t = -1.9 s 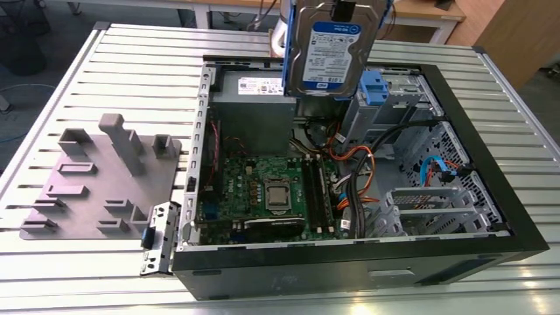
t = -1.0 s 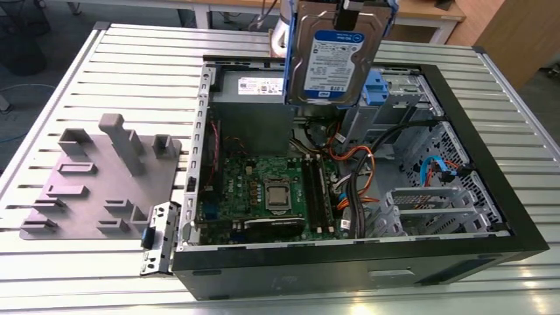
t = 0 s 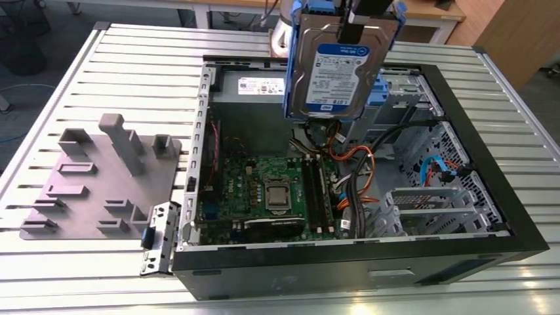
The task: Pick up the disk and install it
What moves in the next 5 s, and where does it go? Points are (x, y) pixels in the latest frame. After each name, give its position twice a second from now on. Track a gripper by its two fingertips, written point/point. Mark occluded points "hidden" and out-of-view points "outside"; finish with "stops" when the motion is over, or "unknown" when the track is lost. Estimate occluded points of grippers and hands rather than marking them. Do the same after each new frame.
hard disk in blue caddy: (339, 63) (342, 72) (346, 83) (350, 94) (355, 107) (360, 120) (362, 125) (365, 130) (367, 135) (379, 138) (398, 140)
black two-finger gripper: (349, 41)/(347, 32) (353, 51)/(351, 42) (357, 64)/(355, 54) (361, 76)/(359, 66) (366, 91)/(363, 80) (371, 106)/(368, 94) (374, 112)/(371, 101) (377, 119)/(374, 107) (380, 125)/(377, 113) (396, 129)/(392, 116) (419, 130)/(414, 118)

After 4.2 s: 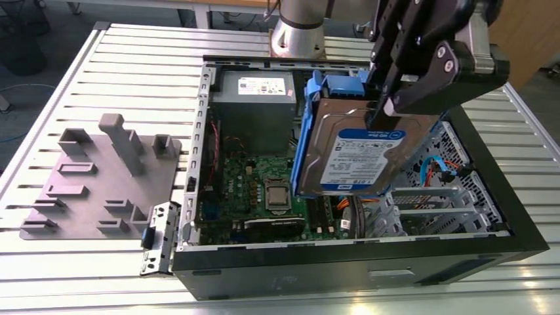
hard disk in blue caddy: (368, 137) (387, 139) (405, 141) (424, 142) (443, 144) (453, 146) (462, 148) (470, 150) (479, 151) stops
black two-finger gripper: (382, 128)/(378, 116) (405, 129)/(401, 117) (428, 130)/(423, 118) (451, 131)/(446, 119) (475, 133)/(469, 120) (488, 135)/(481, 123) (498, 138)/(491, 125) (508, 140)/(500, 128) (518, 143)/(510, 130) stops

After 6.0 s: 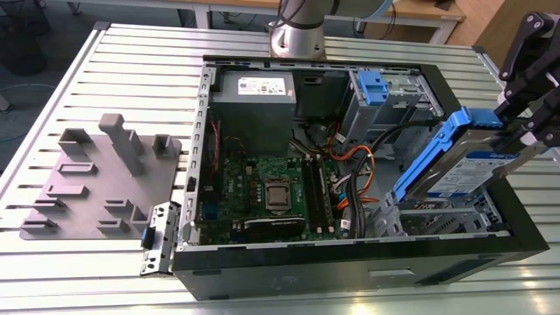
hard disk in blue caddy: (471, 157) (470, 159) (469, 160) (468, 162) (466, 164) (462, 169) (458, 173) (454, 178) (451, 182) (449, 185) (447, 186)
black two-finger gripper: (506, 151)/(498, 138) (504, 152)/(497, 139) (503, 153)/(495, 141) (502, 155)/(494, 143) (499, 158)/(492, 145) (494, 163)/(487, 151) (488, 167)/(481, 156) (482, 172)/(476, 160) (477, 177)/(471, 165) (474, 180)/(467, 169) (472, 182)/(466, 171)

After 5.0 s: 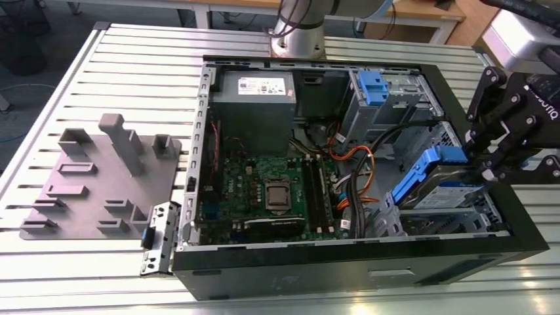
hard disk in blue caddy: (447, 186) (445, 189) (442, 192) (439, 195) (436, 198) (434, 201) (432, 203) (430, 206) (423, 214) stops
black two-finger gripper: (472, 182)/(466, 171) (468, 185)/(462, 174) (465, 188)/(459, 177) (460, 192)/(455, 181) (456, 195)/(451, 185) (452, 198)/(447, 188) (450, 200)/(444, 190) (448, 202)/(442, 189) (449, 205)/(439, 178) (449, 207)/(437, 174) (447, 205)/(435, 173)

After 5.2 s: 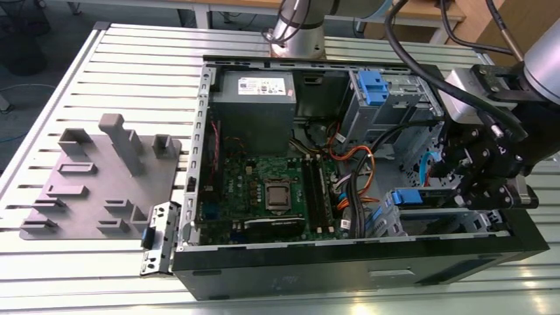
black two-finger gripper: (446, 204)/(434, 172) (445, 203)/(432, 171) (444, 202)/(432, 170) (445, 201)/(433, 170) (447, 200)/(434, 169) (448, 200)/(435, 168) (450, 197)/(437, 166) (453, 194)/(439, 164) (457, 191)/(442, 161) (457, 189)/(442, 160) (453, 186)/(439, 157)

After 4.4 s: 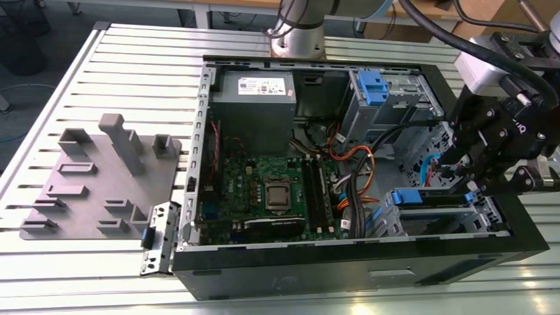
black two-finger gripper: (458, 190)/(443, 160) (454, 187)/(440, 157) (451, 185)/(437, 155) (451, 185)/(437, 155) (453, 185)/(439, 156) (452, 185)/(439, 157) (451, 185)/(439, 159) (449, 185)/(439, 162) (448, 185)/(439, 164) (446, 182)/(440, 168) (445, 179)/(442, 172)

